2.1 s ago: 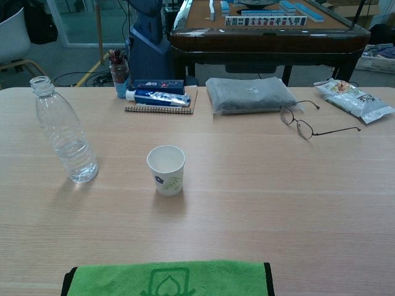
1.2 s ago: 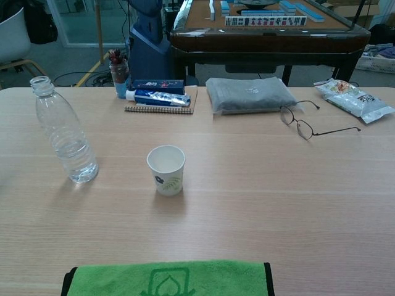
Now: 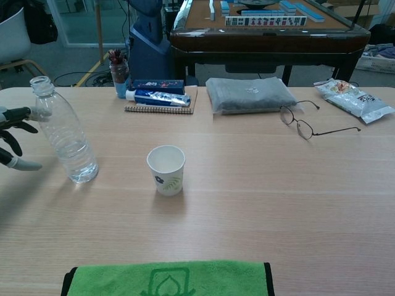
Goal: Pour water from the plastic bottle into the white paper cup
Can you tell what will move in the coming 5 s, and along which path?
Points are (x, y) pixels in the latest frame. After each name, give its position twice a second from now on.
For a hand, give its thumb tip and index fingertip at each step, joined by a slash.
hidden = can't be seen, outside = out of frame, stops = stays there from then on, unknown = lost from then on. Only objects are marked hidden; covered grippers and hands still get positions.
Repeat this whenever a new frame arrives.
clear plastic water bottle: (65, 131) (65, 131) (66, 131) (75, 132) (81, 133) (83, 133) (82, 134) (89, 130) (93, 131) (103, 135) (111, 140)
five-fingered robot hand: (41, 166)/(51, 113) (65, 163)/(71, 113) (74, 160)/(78, 112) (86, 160)/(89, 115) (95, 158)/(99, 123) (96, 156)/(96, 127) (100, 154)/(94, 126) (103, 157)/(96, 111) (100, 159)/(107, 111) (104, 161)/(119, 114) (106, 164)/(127, 121)

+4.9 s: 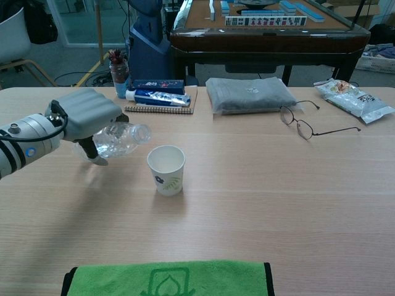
clear plastic water bottle: (111, 140) (110, 140) (105, 136) (104, 138) (109, 137) (111, 136) (113, 134) (112, 132) (113, 132) (117, 135) (116, 138)
five-fingered robot hand: (107, 164)/(128, 120) (104, 162)/(127, 122) (94, 155)/(119, 120) (91, 155)/(120, 124) (93, 154)/(124, 124) (94, 152)/(126, 124) (95, 150)/(128, 122) (94, 150)/(127, 120) (95, 151)/(127, 121) (101, 154)/(130, 121) (106, 159)/(127, 118)

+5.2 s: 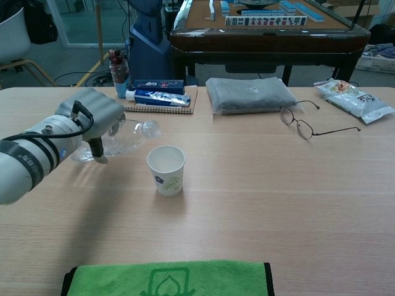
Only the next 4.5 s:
clear plastic water bottle: (113, 139) (90, 115) (57, 99) (32, 108) (23, 121) (23, 127) stops
five-fingered robot hand: (107, 162)/(124, 117) (100, 139)/(96, 97) (77, 122)/(61, 88) (56, 127)/(36, 98) (47, 137)/(27, 110) (42, 144)/(23, 108) (32, 150)/(17, 108) outside outside outside

